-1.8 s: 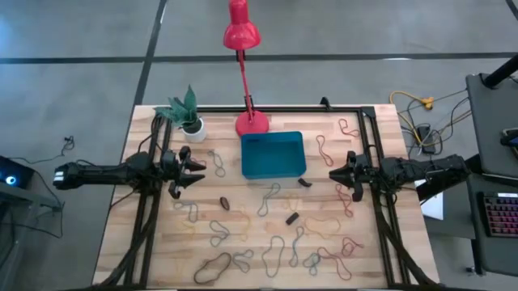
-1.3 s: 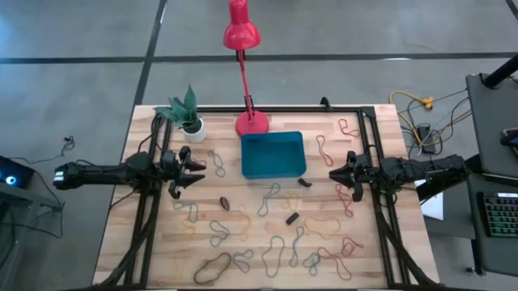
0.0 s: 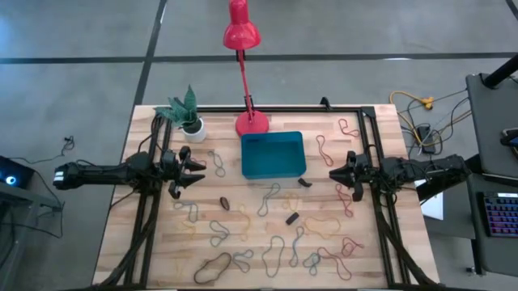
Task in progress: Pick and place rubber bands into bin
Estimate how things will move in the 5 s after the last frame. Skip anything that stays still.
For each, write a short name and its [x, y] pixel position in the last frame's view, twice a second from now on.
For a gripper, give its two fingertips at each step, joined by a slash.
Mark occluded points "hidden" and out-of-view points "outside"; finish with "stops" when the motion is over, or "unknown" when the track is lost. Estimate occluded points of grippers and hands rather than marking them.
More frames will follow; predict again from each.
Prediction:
robot's left gripper: [207, 169]/[205, 176] [207, 169]/[205, 176] [205, 167]/[203, 173] [185, 154]/[180, 159] [185, 150]/[179, 155] [197, 140]/[195, 143] [198, 136]/[198, 138] stops
robot's right gripper: [328, 176]/[328, 174] [333, 155]/[332, 154] [327, 134]/[327, 134] [320, 139]/[323, 138] [331, 140]/[341, 138] [333, 128]/[342, 125] [337, 128]/[343, 127] [337, 121]/[342, 121] stops

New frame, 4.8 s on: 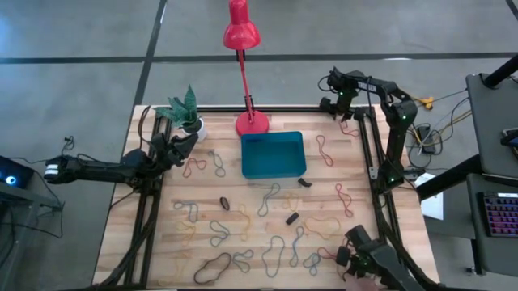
robot's right gripper: [334, 122]/[339, 123] [336, 122]/[338, 123] [335, 123]/[337, 124] [317, 120]/[317, 120] [328, 119]/[330, 119] [332, 116]/[339, 116] [332, 119]/[337, 119] [333, 119]/[335, 119] [331, 122]/[331, 122] [324, 113]/[324, 113] [337, 116]/[338, 116]

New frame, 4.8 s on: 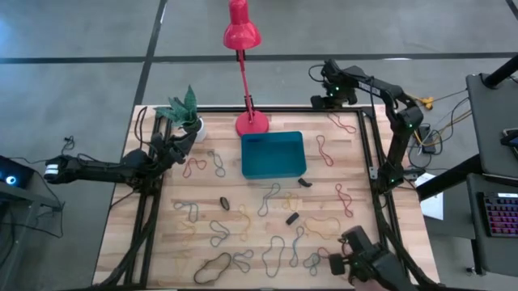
red rubber band: [342, 124] [342, 124] [342, 124] [342, 124] [340, 123] [336, 122] [319, 118] [301, 121] [286, 148] [277, 161] [278, 167]
robot's right gripper: [329, 110]/[329, 110] [336, 117]/[341, 116] [337, 121]/[341, 120] [337, 123]/[338, 123] [335, 121]/[335, 121] [325, 120]/[325, 120] [314, 117]/[314, 117] [299, 111]/[299, 111] [284, 139]/[284, 139] [281, 150]/[284, 149] [318, 152]/[324, 148]

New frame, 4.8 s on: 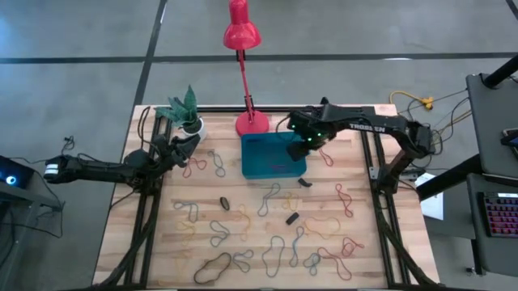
red rubber band: [325, 151] [325, 151] [325, 151] [325, 151] [321, 152] [313, 153] [294, 151] [274, 149] [276, 153] [282, 157] [282, 157]
robot's right gripper: [304, 152]/[310, 149] [323, 158]/[330, 155] [318, 153]/[325, 151] [320, 154]/[324, 152] [320, 154]/[320, 154] [309, 151]/[309, 151] [300, 131]/[300, 131] [278, 131]/[278, 131] [281, 155]/[285, 152] [307, 171]/[311, 162] [319, 185]/[321, 175]

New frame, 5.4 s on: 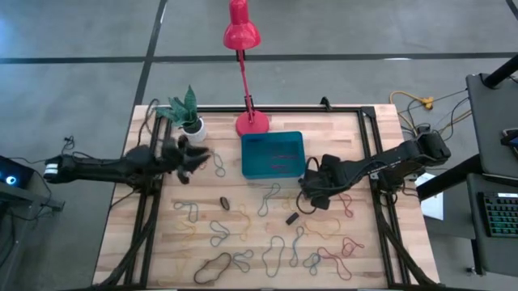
folded black rubber band: [224, 204] [224, 204] [224, 204] [224, 204] [225, 207] [226, 212] [229, 210] [253, 166] [261, 156] stops
robot's left gripper: [211, 151]/[211, 156] [219, 175]/[217, 182] [221, 195]/[218, 202] [228, 197]/[224, 203] [229, 200]/[224, 206] [230, 203]/[225, 208] [228, 202]/[228, 202] [258, 156]/[258, 156] [269, 144]/[269, 153] [237, 143]/[239, 154] [218, 150]/[222, 160]
robot's right gripper: [317, 186]/[320, 176] [314, 187]/[317, 178] [309, 197]/[313, 187] [312, 200]/[315, 187] [313, 199]/[317, 182] [312, 198]/[317, 181] [312, 197]/[317, 180] [310, 194]/[317, 178] [312, 193]/[319, 177] [312, 191]/[318, 175] [303, 187]/[311, 172]

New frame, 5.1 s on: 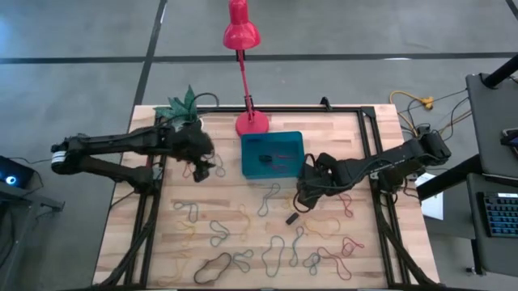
red rubber band: [193, 167] [193, 167] [193, 167] [193, 167] [193, 167] [193, 165] [194, 159] [207, 155] [238, 153] [268, 150] [262, 158]
robot's left gripper: [212, 153]/[216, 164] [193, 161]/[199, 167] [188, 160]/[195, 163] [189, 161]/[196, 165] [189, 162]/[195, 165] [193, 164]/[194, 164] [201, 159]/[201, 159] [213, 146]/[213, 146] [233, 122]/[233, 122] [262, 134]/[262, 134] [255, 140]/[259, 144]
robot's right gripper: [302, 186]/[310, 171] [302, 182]/[311, 167] [300, 175]/[310, 161] [300, 177]/[310, 164] [300, 177]/[309, 164] [299, 177]/[308, 164] [298, 177]/[308, 164] [298, 177]/[308, 163] [299, 182]/[309, 169] [307, 192]/[317, 178] [309, 192]/[318, 178]

